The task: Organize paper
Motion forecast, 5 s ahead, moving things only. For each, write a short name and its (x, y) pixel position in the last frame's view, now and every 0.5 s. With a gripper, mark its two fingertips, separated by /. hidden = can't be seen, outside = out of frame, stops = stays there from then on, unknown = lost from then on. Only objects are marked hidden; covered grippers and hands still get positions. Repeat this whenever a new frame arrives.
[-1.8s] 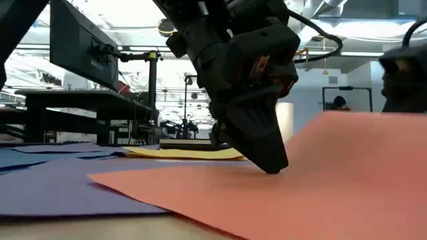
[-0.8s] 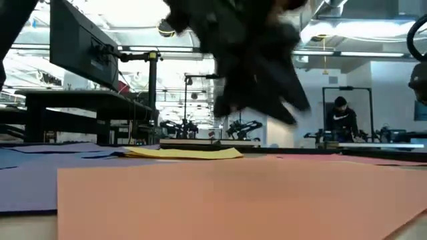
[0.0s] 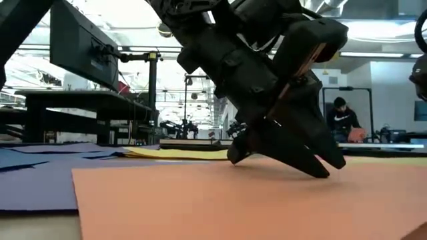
orange paper sheet: (250, 193) (274, 188) (257, 165) (248, 169) (246, 194) (286, 183) (348, 175) (336, 182) (330, 183) stops
yellow paper sheet: (360, 171) (374, 117) (374, 146) (379, 164) (384, 158) (380, 132) (378, 102) (368, 77) (339, 58) (308, 55) (294, 53)
purple paper sheet: (120, 182) (120, 178) (120, 177) (120, 177) (120, 177) (149, 179) (193, 187) (191, 191) (187, 193) stops
left gripper: (327, 177)/(233, 163) (333, 177)/(238, 165) (333, 177)/(239, 165) (334, 177)/(240, 166) (323, 158)/(235, 152) (291, 107)/(219, 109) (267, 69)/(205, 73) (257, 44)/(200, 53) (248, 18)/(202, 35) (246, 22)/(211, 39) (245, 26)/(215, 41)
right gripper: outside (369, 59)/(380, 61) outside outside (386, 147)/(424, 152) outside outside (394, 26)/(399, 24) outside outside outside

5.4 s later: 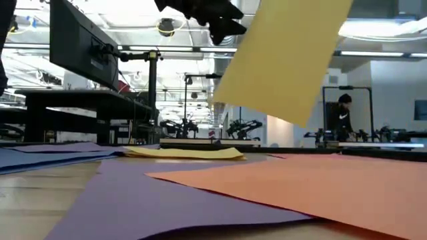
yellow paper sheet: (286, 52) (290, 48) (302, 56) (322, 71) (315, 68) (308, 66) (302, 64) (294, 80) (235, 115) (180, 130) (176, 135)
left gripper: (246, 31)/(216, 45) (252, 41)/(217, 55) (254, 35)/(228, 59) (255, 54)/(222, 65) (262, 48)/(228, 68) (269, 42)/(235, 71) (276, 36)/(242, 73) (263, 59)/(252, 63) (223, 106)/(220, 105) (187, 120)/(185, 118) (181, 128)/(180, 126)
right gripper: outside outside outside outside outside outside outside (309, 12)/(314, 11) (320, 31)/(328, 41) (323, 65)/(332, 71) (324, 72)/(332, 77)

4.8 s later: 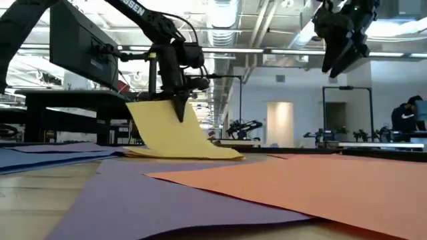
yellow paper sheet: (175, 132) (179, 140) (175, 141) (168, 140) (161, 138) (175, 141) (187, 152) stops
left gripper: (181, 122)/(179, 120) (181, 138)/(180, 136) (176, 139)/(174, 137) (170, 130)/(168, 128) (164, 121)/(162, 119) (169, 129)/(143, 127) (153, 137)/(136, 135) (179, 97)/(145, 79) (175, 137)/(161, 129) (174, 160)/(172, 159) (177, 149)/(175, 148)
right gripper: (324, 72)/(332, 77) (324, 72)/(332, 77) (324, 73)/(332, 78) (325, 73)/(331, 78) (326, 73)/(331, 78) (326, 73)/(331, 78) (326, 73)/(331, 78) (325, 69)/(328, 77) (318, 79)/(323, 85) (314, 85)/(319, 90) (319, 79)/(323, 84)

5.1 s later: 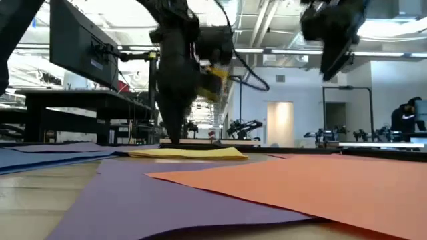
orange paper sheet: (330, 183) (330, 183) (330, 183) (324, 187) (317, 191) (343, 170) (369, 150) (394, 131) (394, 159) stops
purple paper sheet: (187, 193) (187, 193) (187, 193) (186, 194) (185, 194) (199, 193) (212, 192) (220, 191) (223, 191) (187, 191) (180, 191)
left gripper: (176, 144)/(174, 143) (222, 98)/(187, 87) (232, 105)/(183, 95) (270, 141)/(197, 129) (308, 177)/(211, 163) (271, 136)/(195, 126) (234, 96)/(179, 89) (202, 110)/(168, 92) (228, 173)/(224, 171) (157, 174)/(153, 173) (143, 173)/(139, 172)
right gripper: (322, 75)/(326, 81) (390, 84)/(400, 98) (394, 140)/(405, 152) (406, 152)/(416, 157) (418, 165)/(426, 163) (415, 117)/(423, 118) (413, 70)/(420, 73) (380, 86)/(387, 90) (414, 145)/(420, 148) (414, 145)/(420, 148) (417, 147)/(424, 149)

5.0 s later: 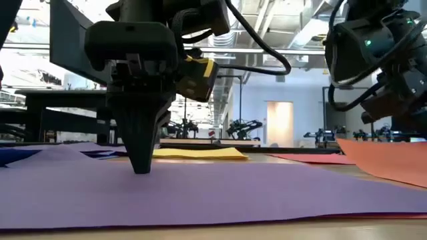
orange paper sheet: (391, 159) (397, 166) (399, 170) stops
purple paper sheet: (180, 191) (187, 188) (190, 185) (190, 184) (200, 185) (223, 179) (223, 180) (233, 168) (260, 138) (261, 120) (255, 108)
left gripper: (143, 173)/(139, 172) (168, 173)/(164, 172) (176, 165)/(172, 164) (191, 151)/(188, 150) (188, 172)/(184, 171) (202, 173)/(197, 171) (202, 173)/(197, 171) (201, 148)/(197, 146) (204, 82)/(187, 82) (213, 32)/(177, 40) (218, 22)/(181, 39)
right gripper: (417, 147)/(424, 149) (414, 130)/(426, 125) (352, 103)/(374, 90) (308, 118)/(329, 134) (294, 149)/(316, 160) (289, 131)/(317, 143) (277, 115)/(307, 137) (284, 122)/(306, 130) (302, 82)/(310, 81) (309, 55)/(315, 54) (296, 36)/(303, 36)

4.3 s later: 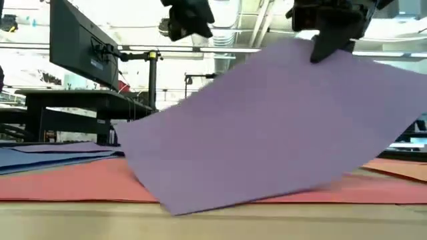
purple paper sheet: (264, 125) (258, 113) (252, 100) (242, 87) (241, 90) (236, 93) (213, 100) (185, 101) (141, 97) (104, 102) (92, 117)
left gripper: (210, 37)/(175, 40) (216, 26)/(180, 40) (222, 15)/(184, 39) (228, 7)/(188, 39) (235, 17)/(208, 33) (238, 28)/(222, 32) (223, 51)/(215, 51) (201, 67)/(198, 65) (162, 74)/(159, 71) (128, 84)/(126, 82) (119, 105)/(117, 103)
right gripper: (314, 62)/(320, 61) (301, 44)/(308, 43) (288, 25)/(295, 26) (274, 9)/(281, 10) (268, 11)/(276, 13) (265, 14)/(273, 17) (272, 19)/(275, 31) (277, 27)/(278, 42) (278, 37)/(282, 51) (275, 47)/(280, 61) (268, 59)/(274, 73)

